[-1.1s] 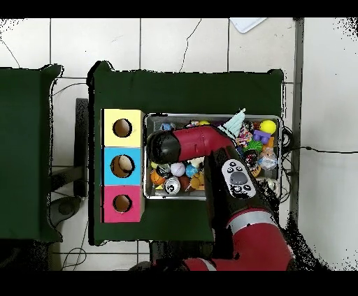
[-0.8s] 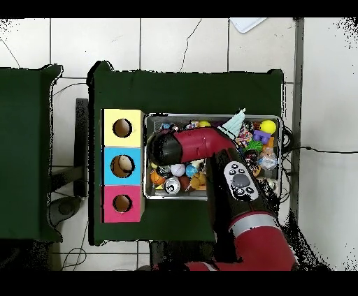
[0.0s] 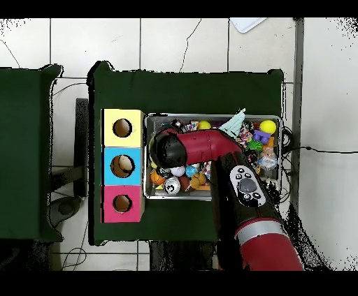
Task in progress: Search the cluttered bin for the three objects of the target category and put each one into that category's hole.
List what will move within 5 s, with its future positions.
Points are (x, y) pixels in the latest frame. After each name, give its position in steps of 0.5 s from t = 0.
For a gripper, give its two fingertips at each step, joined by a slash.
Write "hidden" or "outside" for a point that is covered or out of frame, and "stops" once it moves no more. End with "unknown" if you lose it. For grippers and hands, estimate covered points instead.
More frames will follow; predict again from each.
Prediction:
gripper: (167, 131)/(175, 123) (164, 131)/(172, 124) (160, 131)/(167, 124) (164, 129)/(171, 123) (168, 130)/(175, 123) (167, 130)/(174, 123) (167, 129)/(174, 122) (169, 125)/(177, 118) (171, 123)/(179, 117) (170, 124)/(180, 120) (173, 124)/(184, 121)

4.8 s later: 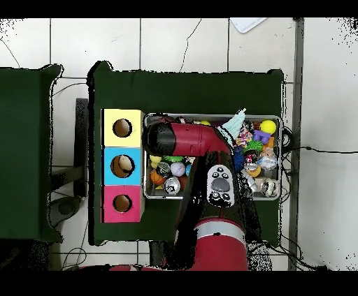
gripper: (171, 123)/(181, 120) (173, 124)/(184, 122) (173, 126)/(184, 124) (172, 132)/(182, 129) (170, 133)/(181, 131) (174, 134)/(184, 132) (186, 140)/(197, 139) (185, 140)/(196, 139) (184, 141)/(195, 140) (180, 142)/(190, 141) (182, 138)/(193, 138)

